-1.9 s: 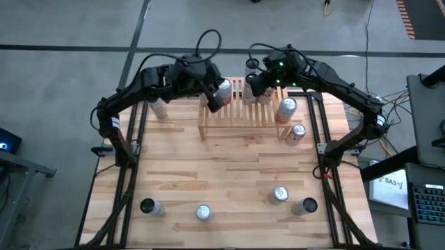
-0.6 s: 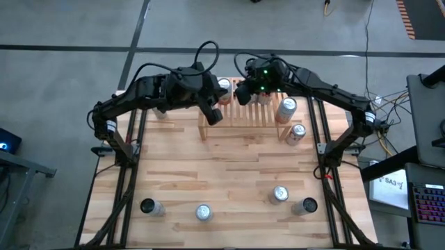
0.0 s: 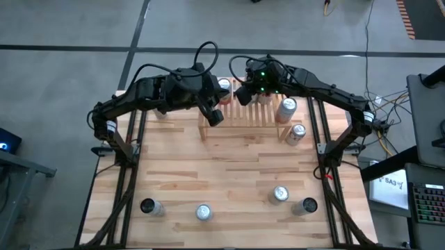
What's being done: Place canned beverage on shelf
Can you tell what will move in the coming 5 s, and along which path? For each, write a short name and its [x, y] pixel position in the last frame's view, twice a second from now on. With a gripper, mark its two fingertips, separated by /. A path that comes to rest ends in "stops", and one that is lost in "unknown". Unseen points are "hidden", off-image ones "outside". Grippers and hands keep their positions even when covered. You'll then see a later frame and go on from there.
robot's left gripper: [228, 92]/[228, 92] [227, 93]/[227, 93] [228, 94]/[228, 94] [238, 102]/[238, 102] [245, 102]/[245, 102] [247, 101]/[247, 101] [245, 93]/[245, 93] [243, 88]/[243, 88] [244, 86]/[244, 86] stops
robot's right gripper: [242, 84]/[242, 84] [244, 84]/[244, 84] [249, 81]/[249, 81] [257, 77]/[257, 77] [260, 81]/[260, 80] [264, 74]/[264, 74] [265, 72]/[265, 72] [265, 72]/[265, 72] [267, 69]/[268, 69] [267, 68]/[267, 68] [261, 72]/[262, 72]

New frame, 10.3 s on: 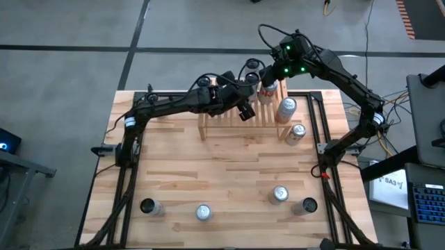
robot's left gripper: [246, 91]/[246, 91] [245, 91]/[245, 91] [244, 89]/[244, 89] [246, 89]/[246, 89] [247, 90]/[247, 90] [247, 90]/[247, 90] [247, 89]/[247, 89] [246, 89]/[246, 89] [245, 91]/[245, 91] [241, 87]/[241, 87] [209, 101]/[209, 101]
robot's right gripper: [261, 76]/[261, 76] [258, 77]/[258, 77] [258, 77]/[258, 77] [258, 78]/[258, 78] [256, 77]/[256, 77] [257, 76]/[257, 76] [258, 74]/[258, 74] [258, 75]/[258, 75] [259, 75]/[259, 75] [266, 65]/[266, 65] [269, 67]/[269, 67]

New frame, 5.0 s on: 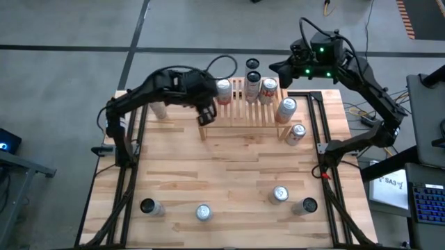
robot's left gripper: [209, 101]/[209, 101] [196, 127]/[196, 127] [158, 167]/[158, 167] [143, 186]/[144, 186] [140, 186]/[151, 191] [138, 198]/[153, 210] [137, 195]/[152, 206] [139, 199]/[154, 209] [140, 200]/[154, 210] [142, 201]/[157, 211] [144, 198]/[159, 207]
robot's right gripper: [269, 67]/[269, 67] [261, 74]/[261, 74] [259, 77]/[259, 77] [259, 77]/[259, 77] [258, 77]/[259, 77] [255, 78]/[255, 78] stops

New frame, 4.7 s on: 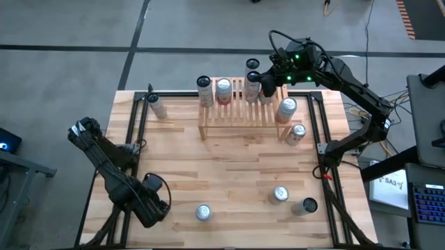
white can with black top: hidden hidden hidden hidden hidden [182, 168] [201, 134] [214, 122] [217, 118] [218, 115] [220, 112]
robot's left gripper: [144, 198]/[159, 208] [144, 197]/[159, 206] [148, 200]/[158, 207] [143, 193]/[153, 201] [158, 175]/[167, 184] [171, 159]/[178, 169] [187, 123]/[194, 134] [203, 115]/[208, 128] [206, 113]/[211, 126] [207, 114]/[212, 127] [198, 92]/[207, 112]
robot's right gripper: [254, 79]/[254, 79] [254, 79]/[254, 79] [254, 79]/[254, 79] [254, 79]/[254, 79] [258, 77]/[258, 77] [263, 82]/[263, 82] [250, 109]/[250, 109] [236, 124]/[234, 115] [224, 131]/[222, 116] [216, 135]/[214, 121] [220, 126]/[219, 114]

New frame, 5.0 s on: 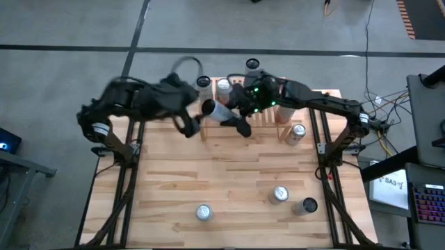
white can with black top: [220, 112] [227, 105] [235, 98] [242, 90] [242, 91] [241, 92] [238, 93] [236, 95] [231, 94] [227, 93] [225, 92]
robot's left gripper: [198, 92]/[207, 112] [183, 71]/[193, 91] [206, 85]/[213, 107] [216, 91]/[224, 109] [224, 95]/[230, 112] [237, 96]/[243, 113] [240, 99]/[245, 111] [235, 97]/[241, 109] [227, 93]/[233, 105] [223, 93]/[230, 105] [222, 92]/[229, 104]
robot's right gripper: [220, 126]/[219, 114] [228, 115]/[228, 103] [232, 107]/[231, 95] [235, 101]/[234, 88] [235, 102]/[233, 89] [235, 103]/[233, 89] [232, 107]/[230, 93] [232, 105]/[231, 90] [238, 96]/[238, 80] [245, 89]/[247, 72] [233, 97]/[233, 81]

